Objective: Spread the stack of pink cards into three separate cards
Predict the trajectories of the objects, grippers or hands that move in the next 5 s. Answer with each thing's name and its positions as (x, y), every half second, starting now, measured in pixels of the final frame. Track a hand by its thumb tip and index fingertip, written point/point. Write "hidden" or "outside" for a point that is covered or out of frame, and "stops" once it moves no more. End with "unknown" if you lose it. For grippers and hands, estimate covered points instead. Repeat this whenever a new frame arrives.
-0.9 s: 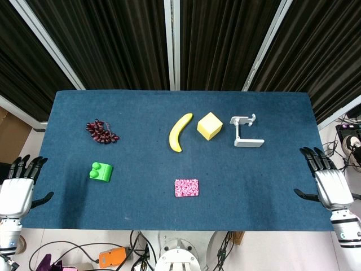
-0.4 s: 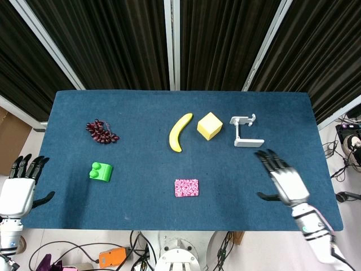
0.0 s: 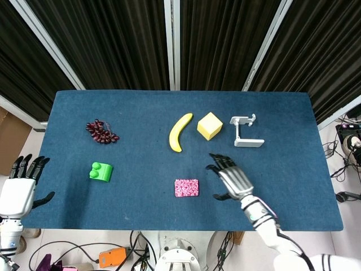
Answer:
pink patterned card: (187, 187) (187, 187) (187, 187) (186, 188) (186, 189) (193, 174) (200, 168) (202, 164) stops
right robot hand: (214, 196)/(206, 168) (191, 199)/(183, 175) (187, 197)/(180, 176) (187, 198)/(181, 178) (186, 198)/(180, 178) (192, 184)/(188, 165) (200, 177)/(194, 158) (204, 175)/(196, 155) (194, 191)/(184, 171) (190, 197)/(180, 178) (190, 197)/(180, 179)

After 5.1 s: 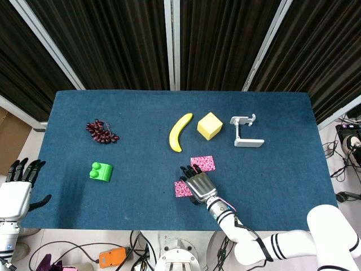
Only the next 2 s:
pink patterned card: (186, 189) (187, 188) (195, 183) (226, 187) (226, 190)
right robot hand: (190, 197)/(180, 179) (190, 196)/(181, 178) (199, 193)/(190, 173) (229, 197)/(220, 178) (243, 193)/(232, 165)

